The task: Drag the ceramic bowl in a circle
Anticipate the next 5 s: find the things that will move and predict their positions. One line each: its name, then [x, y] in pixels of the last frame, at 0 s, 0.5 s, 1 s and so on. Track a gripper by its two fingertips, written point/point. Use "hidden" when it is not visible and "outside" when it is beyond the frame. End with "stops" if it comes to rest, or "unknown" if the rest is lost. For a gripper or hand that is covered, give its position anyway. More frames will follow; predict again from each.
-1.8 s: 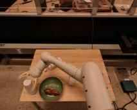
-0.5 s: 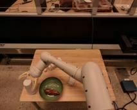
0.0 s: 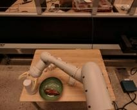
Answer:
robot's right gripper: [31, 91]/[19, 80] [34, 85]/[22, 75] [48, 74]/[33, 68] [49, 74]/[34, 68] [56, 71]/[41, 71] [60, 70]/[44, 71] [62, 70]/[48, 72] [71, 69]/[59, 73] [71, 70]/[59, 74] [69, 73]/[58, 77] [68, 75]/[58, 80]

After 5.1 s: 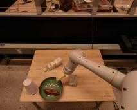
green ceramic bowl: [51, 89] [51, 89] [51, 89] [51, 89] [52, 84] [55, 79] [67, 74] [73, 76] [71, 84] [62, 88] [54, 84]
reddish-brown snack bar: [52, 92] [52, 92] [52, 92] [52, 92] [53, 86] [56, 81] [65, 76] [71, 79] [69, 88] [60, 92] [52, 88]
beige sponge: [73, 80] [73, 80] [74, 80] [74, 80] [74, 80] [75, 80] [76, 82] [81, 85] [82, 87] stops
robot's right gripper: [68, 76]/[58, 81] [65, 78]/[56, 83] [62, 81]/[55, 85] [61, 81]/[57, 83] [60, 78]/[59, 78] [63, 71]/[63, 71] [76, 66]/[75, 67] [83, 70]/[83, 70] [81, 79]/[80, 79] [71, 81]/[71, 82] [63, 77]/[62, 78]

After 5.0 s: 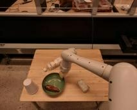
green ceramic bowl: [54, 84] [57, 73] [69, 70] [75, 77] [70, 85] [62, 91] [52, 88] [57, 77] [66, 72] [76, 73] [76, 80]
reddish-brown snack bar: [52, 88] [56, 76] [67, 73] [73, 81] [68, 89] [60, 96] [51, 92] [55, 80] [64, 75] [73, 75] [73, 83]
beige sponge: [83, 86] [83, 86] [83, 86] [86, 88] [87, 87] [88, 85] [88, 85] [88, 85] [88, 85] [88, 85] [90, 84]
robot's right gripper: [63, 77]/[62, 78] [64, 67]/[64, 67] [78, 65]/[78, 65] [85, 72]/[84, 72] [83, 81]/[82, 82] [71, 84]/[71, 85] [59, 80]/[59, 81] [63, 70]/[63, 70] [78, 65]/[77, 65] [85, 69]/[84, 69] [86, 76]/[85, 76]

